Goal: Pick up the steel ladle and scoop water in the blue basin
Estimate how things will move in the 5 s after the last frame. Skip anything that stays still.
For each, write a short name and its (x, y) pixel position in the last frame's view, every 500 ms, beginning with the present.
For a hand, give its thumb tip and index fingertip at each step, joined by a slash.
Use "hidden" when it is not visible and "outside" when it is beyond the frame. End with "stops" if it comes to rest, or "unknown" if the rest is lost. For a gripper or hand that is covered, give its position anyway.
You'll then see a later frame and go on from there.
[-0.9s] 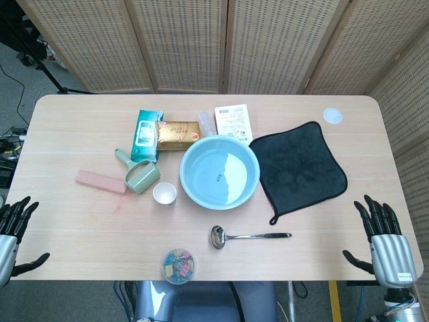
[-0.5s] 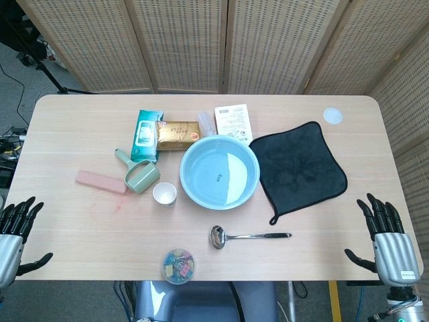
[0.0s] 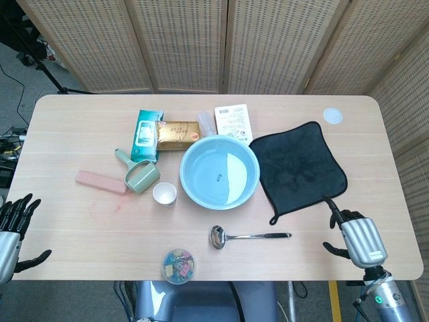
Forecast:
steel ladle: (247, 237) (247, 237) (247, 237) (247, 237) (247, 237) (247, 237) (247, 237) (247, 238) (247, 237) (246, 235) (238, 216)
left robot hand: (51, 251)/(40, 200) (48, 249)/(36, 198) (46, 249)/(34, 198) stops
right robot hand: (324, 243)/(324, 197) (295, 247)/(289, 215) (271, 246)/(266, 226) (262, 245)/(258, 230) (264, 243)/(260, 231) (268, 241)/(265, 230) (271, 240)/(269, 232) (272, 239)/(270, 232) (274, 235)/(272, 229) (277, 231)/(275, 225) (271, 211)/(269, 204)

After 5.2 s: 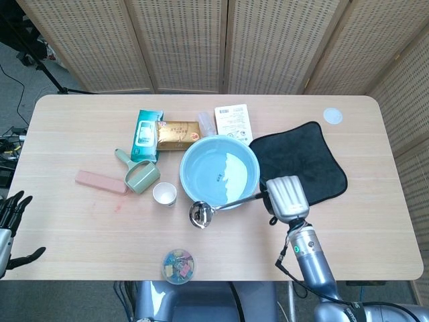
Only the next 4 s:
steel ladle: (234, 204) (230, 168) (233, 161) (229, 156) (233, 160) (235, 170) (239, 184) (237, 165) (237, 164)
left robot hand: (45, 248)/(31, 197) (43, 244)/(28, 193) (45, 239)/(31, 188) (45, 237)/(30, 187) (46, 237)/(31, 187) (49, 239)/(37, 189) (52, 241)/(42, 191) stops
right robot hand: (265, 198)/(264, 191) (259, 166)/(258, 158) (255, 158)/(254, 149) (247, 153)/(245, 142) (249, 158)/(248, 147) (253, 169)/(253, 159) (261, 183)/(260, 174) (261, 168)/(261, 160) (261, 164)/(261, 156)

